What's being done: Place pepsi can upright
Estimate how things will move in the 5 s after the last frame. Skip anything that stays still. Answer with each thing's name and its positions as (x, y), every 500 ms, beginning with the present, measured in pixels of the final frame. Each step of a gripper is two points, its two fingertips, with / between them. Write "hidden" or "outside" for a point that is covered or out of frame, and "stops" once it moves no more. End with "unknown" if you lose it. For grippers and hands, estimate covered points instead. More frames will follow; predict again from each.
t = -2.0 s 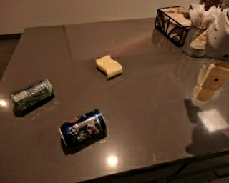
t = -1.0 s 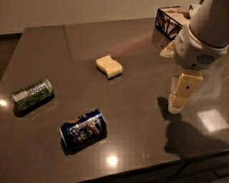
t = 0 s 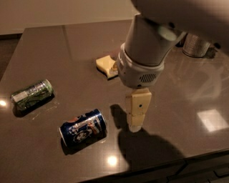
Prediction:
blue pepsi can: (83, 128) (83, 128) (83, 128) (83, 128) (83, 128) (84, 130) (84, 131) (83, 117) (81, 99) (79, 91) (80, 85)
robot gripper: (135, 129)/(112, 72) (120, 139)/(93, 82) (107, 150)/(78, 92) (102, 157)/(71, 100) (98, 162)/(67, 107) (89, 157)/(72, 118) (81, 149)/(70, 123) (78, 134)/(68, 107) (74, 114)/(65, 89) (69, 103)/(67, 78) (68, 92)/(73, 69)

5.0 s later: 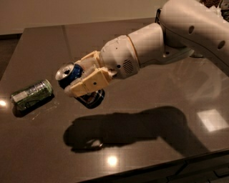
blue pepsi can: (80, 85) (83, 84) (83, 86) (80, 89) (77, 93) (77, 91) (78, 89) (79, 94) (79, 97) (81, 99) (86, 100)
robot gripper: (68, 92)/(73, 69) (70, 89)/(76, 66) (70, 89)/(77, 68) (69, 92)/(76, 71) (67, 95)/(75, 74) (68, 95)/(75, 72) (68, 94)/(74, 70) (69, 99)/(75, 76) (69, 103)/(75, 80) (69, 107)/(76, 81) (72, 112)/(81, 78)

